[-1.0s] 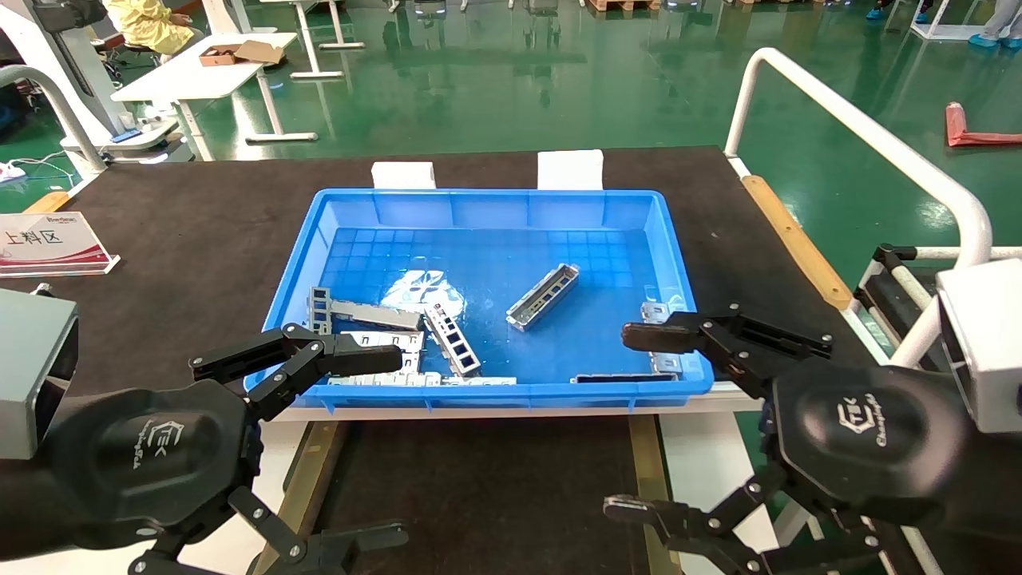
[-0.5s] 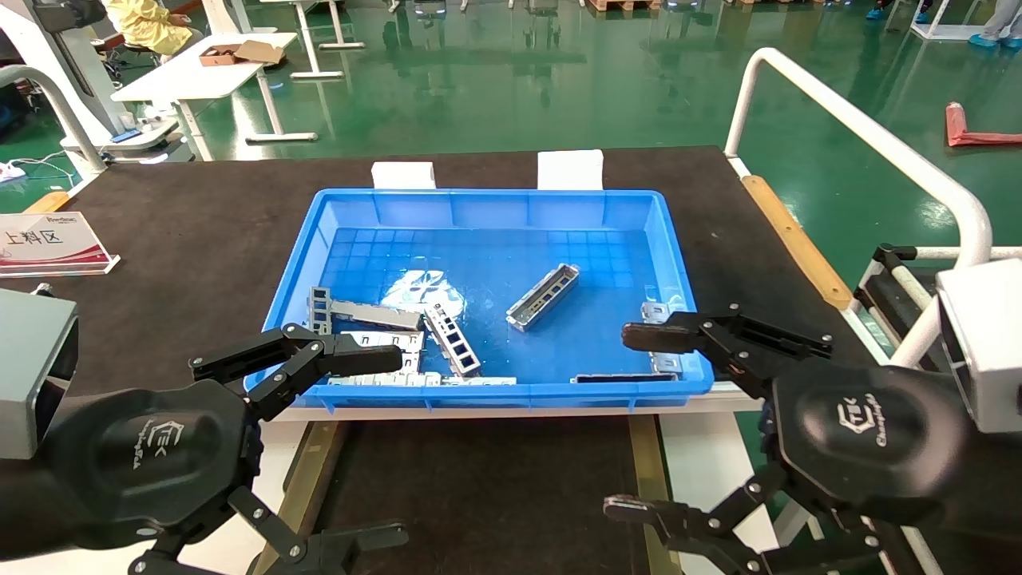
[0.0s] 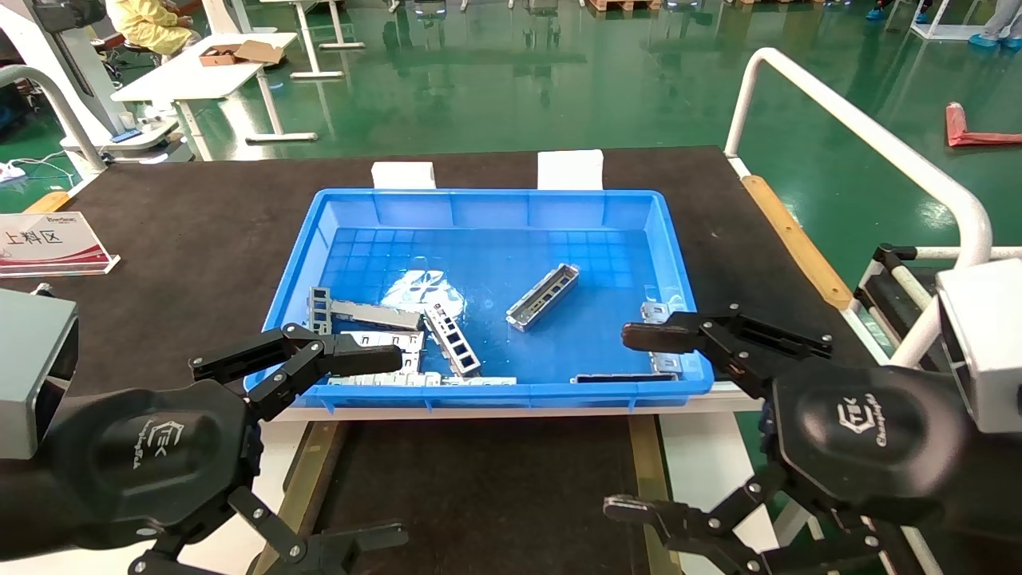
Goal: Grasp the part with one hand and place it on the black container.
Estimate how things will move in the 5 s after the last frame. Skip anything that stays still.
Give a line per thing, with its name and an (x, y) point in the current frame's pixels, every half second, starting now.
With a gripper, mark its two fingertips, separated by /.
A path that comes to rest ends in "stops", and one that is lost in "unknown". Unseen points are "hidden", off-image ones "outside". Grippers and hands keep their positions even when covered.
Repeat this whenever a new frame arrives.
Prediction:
gray slotted metal part: (543, 297) (543, 297) (543, 297) (543, 297) (543, 297) (543, 297) (543, 297) (543, 297) (543, 297) (552, 282) (561, 267)
robot's left gripper: (380, 522)/(380, 378) (380, 522)/(380, 378) (392, 492)/(386, 358) (471, 408)/(445, 310) (547, 315)/(508, 251) (580, 293)/(541, 243) (552, 310)/(513, 267) (541, 321)/(501, 283) (543, 327)/(509, 296) (536, 318)/(517, 302) (539, 285)/(527, 276)
robot's right gripper: (619, 500)/(622, 327) (619, 500)/(622, 327) (619, 500)/(622, 327) (619, 500)/(622, 327) (619, 500)/(622, 327) (619, 500)/(622, 327) (619, 500)/(622, 327) (619, 499)/(621, 328) (608, 483)/(612, 337) (592, 445)/(595, 363) (586, 413)/(587, 390)

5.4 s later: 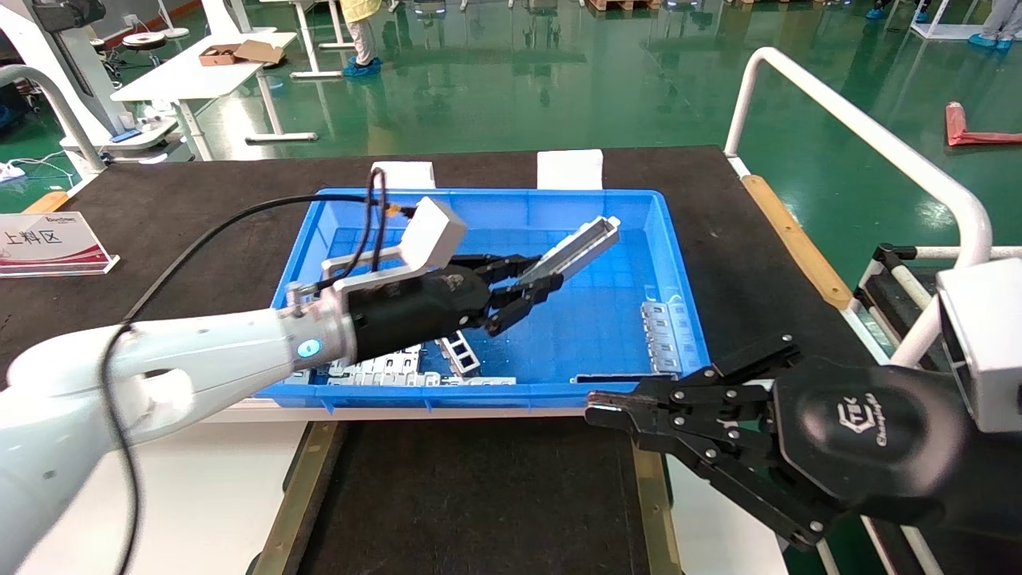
gray slotted metal part: (569, 256) (556, 327) (530, 434) (508, 508) (495, 504) (489, 498) (495, 490) (500, 482) stops
robot's left gripper: (546, 285)/(535, 274) (526, 356)/(516, 342) (504, 462)/(493, 447) (486, 542)/(475, 529) (482, 550)/(469, 544) (491, 511)/(478, 511) (501, 502)/(489, 504) (501, 506)/(487, 508) (504, 502)/(480, 504) (501, 517)/(461, 508) (487, 535)/(442, 504)
robot's right gripper: (586, 405)/(586, 397) (586, 405)/(586, 397) (586, 405)/(586, 397) (586, 405)/(586, 397) (586, 405)/(586, 397) (586, 405)/(586, 397) (586, 405)/(586, 397) (586, 407)/(586, 395) (587, 424)/(589, 379) (598, 464)/(603, 349) (615, 494)/(618, 331)

